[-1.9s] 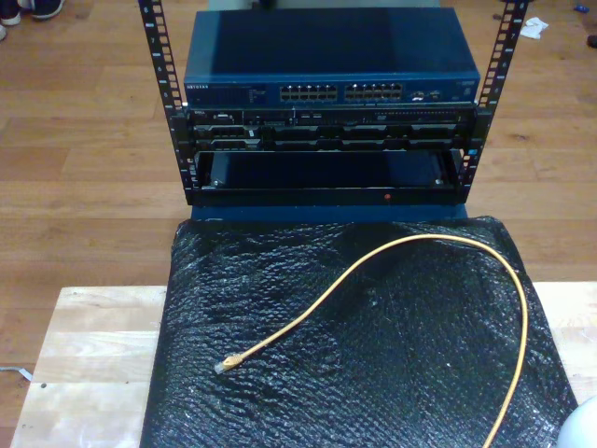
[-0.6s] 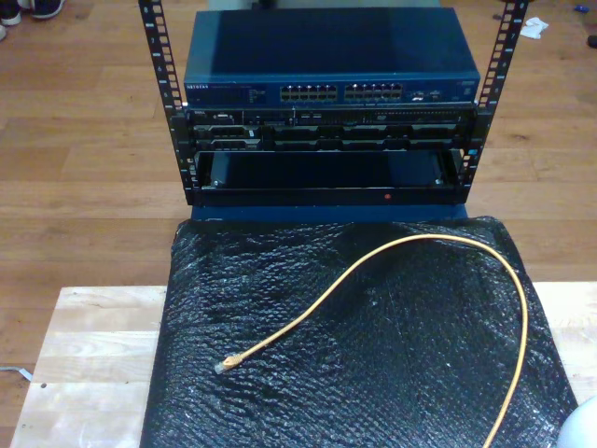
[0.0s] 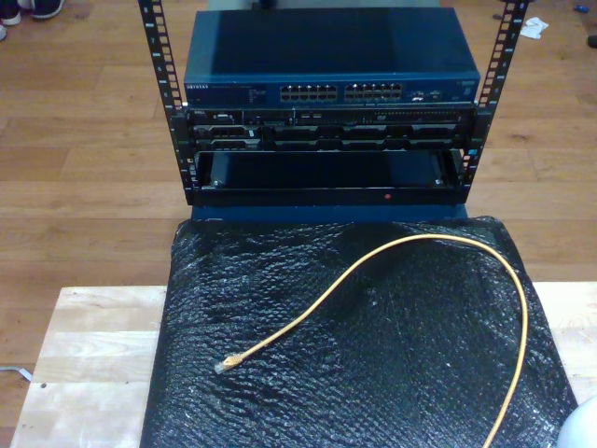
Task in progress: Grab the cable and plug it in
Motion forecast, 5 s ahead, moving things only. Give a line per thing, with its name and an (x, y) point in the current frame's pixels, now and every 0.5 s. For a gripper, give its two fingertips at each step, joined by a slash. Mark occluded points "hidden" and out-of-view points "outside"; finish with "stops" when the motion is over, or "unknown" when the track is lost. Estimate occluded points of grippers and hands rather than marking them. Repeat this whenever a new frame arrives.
robot's left gripper: outside outside outside outside outside outside outside outside (33, 446)/outside (66, 427)/outside (74, 433)/outside

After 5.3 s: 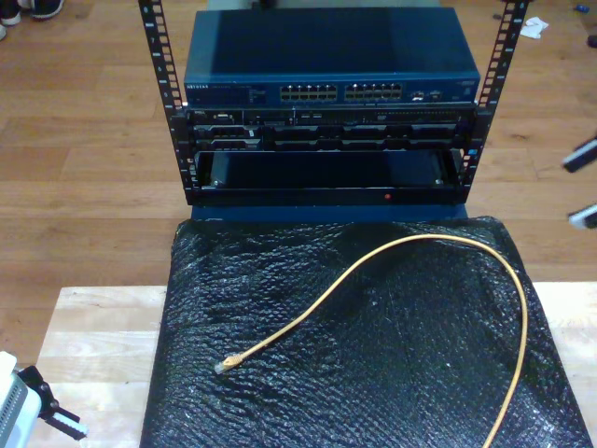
yellow ethernet cable: (409, 306) (409, 306) (409, 306) (409, 306) (409, 306) (409, 306) (409, 306) (409, 306) (409, 306) (416, 299) (450, 304)
robot's left gripper: (75, 435)/outside (75, 436)/outside (75, 436)/outside (75, 436)/outside (75, 436)/outside (75, 436)/outside (75, 436)/outside (76, 437)/outside (76, 437)/outside (75, 436)/outside (74, 422)/outside
robot's right gripper: (591, 224)/(584, 170) (504, 221)/(492, 165) (398, 249)/(378, 195) (321, 293)/(298, 238) (301, 335)/(279, 279) (278, 378)/(253, 326) (266, 373)/(246, 331) (254, 365)/(239, 332) (252, 359)/(245, 345) (247, 350)/(243, 343) (298, 294)/(296, 286)

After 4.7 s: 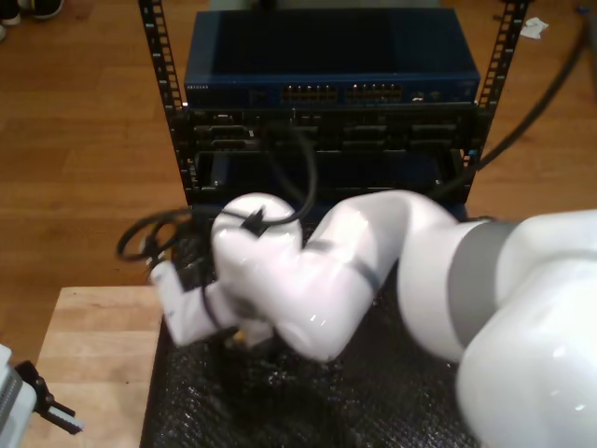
yellow ethernet cable: (422, 295) (468, 310) (503, 328) (514, 329) (515, 317) (516, 306) (508, 304) (502, 306) (501, 308) (500, 309) (496, 308)
robot's left gripper: (72, 431)/outside (81, 410)/outside (165, 356)/(142, 421) (245, 319)/(228, 380) (287, 249)/(278, 303) (324, 239)/(317, 294) (342, 227)/(335, 282) (344, 232)/(337, 278) (339, 235)/(335, 269) (341, 242)/(338, 266) (343, 254)/(343, 261)
robot's right gripper: (258, 333)/(255, 326) (320, 287)/(319, 279) (390, 289)/(389, 282) (422, 281)/(422, 274) (417, 262)/(418, 254) (408, 251)/(409, 243) (384, 255)/(384, 248) (378, 262)/(378, 254) (377, 267)/(377, 259) stops

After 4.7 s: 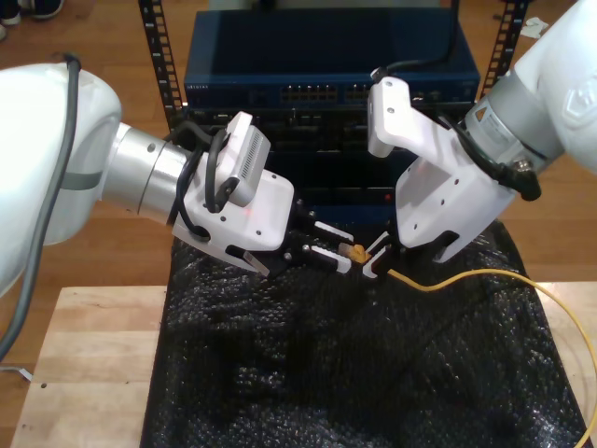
yellow ethernet cable: (500, 310) (494, 306) (488, 302) (481, 299) (471, 298) (459, 295) (440, 289) (425, 284) (424, 284) (422, 285) (420, 290)
robot's left gripper: (342, 246)/(339, 264) (343, 253)/(342, 260) (329, 250)/(328, 256) (307, 226)/(306, 231) (278, 216)/(277, 219) (276, 212)/(273, 214) (263, 189)/(258, 190) (242, 181)/(236, 182) (244, 184)/(237, 184) stops
robot's right gripper: (376, 269)/(376, 261) (376, 270)/(376, 262) (382, 272)/(378, 216) (392, 243)/(385, 178) (401, 233)/(388, 151) (337, 234)/(320, 148) (302, 237)/(282, 146) (288, 223)/(268, 130) (279, 201)/(267, 137) (275, 189)/(267, 138) (271, 187)/(264, 147)

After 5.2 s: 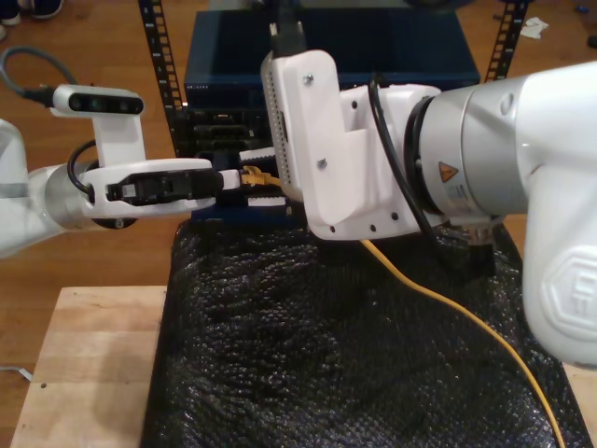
yellow ethernet cable: (419, 291) (417, 293) (417, 287) (416, 286) (414, 283) (411, 281) (407, 282) (430, 265) (491, 269) (536, 282) (548, 297)
robot's left gripper: (242, 187)/(235, 187) (241, 187)/(234, 188) (242, 186)/(234, 187) (241, 186)/(233, 187) (241, 186)/(233, 187) (239, 186)/(228, 187) (257, 183)/(190, 185) (266, 175)/(215, 179) (270, 164)/(238, 177) (244, 204)/(233, 230) (181, 242)/(172, 283)
robot's right gripper: (263, 195)/(256, 159) (262, 195)/(256, 161) (263, 190)/(257, 157) (262, 187)/(257, 158) (261, 182)/(257, 161) (258, 180)/(256, 167) (255, 180)/(254, 168) (289, 148)/(290, 135) (398, 171)/(400, 161) (443, 211)/(444, 203) (457, 240)/(458, 233)

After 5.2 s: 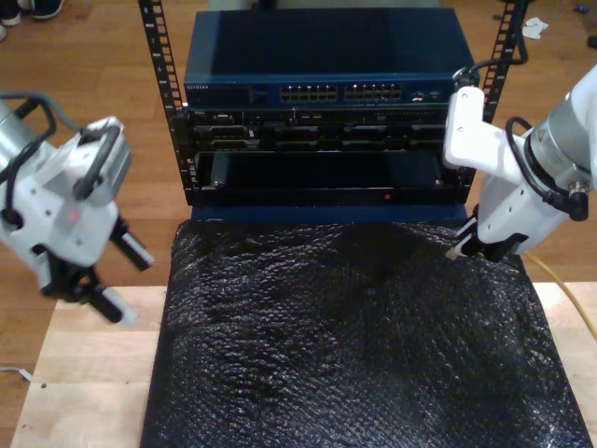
yellow ethernet cable: (552, 303) (556, 308) (556, 313) (558, 317) (558, 323) (559, 329) (560, 330) (555, 320) (551, 306) (546, 298) (540, 300)
robot's left gripper: (143, 262)/(128, 310) (27, 343)/outside outside outside outside outside outside outside stops
robot's right gripper: (472, 250)/(473, 242) (479, 260)/(480, 252) (477, 266)/(477, 259) (476, 275)/(477, 268) (475, 283)/(476, 276) (478, 291)/(478, 284) (478, 291)/(479, 284) (469, 265)/(470, 258) (465, 237)/(466, 229) (461, 208)/(463, 200) (450, 204)/(451, 197)

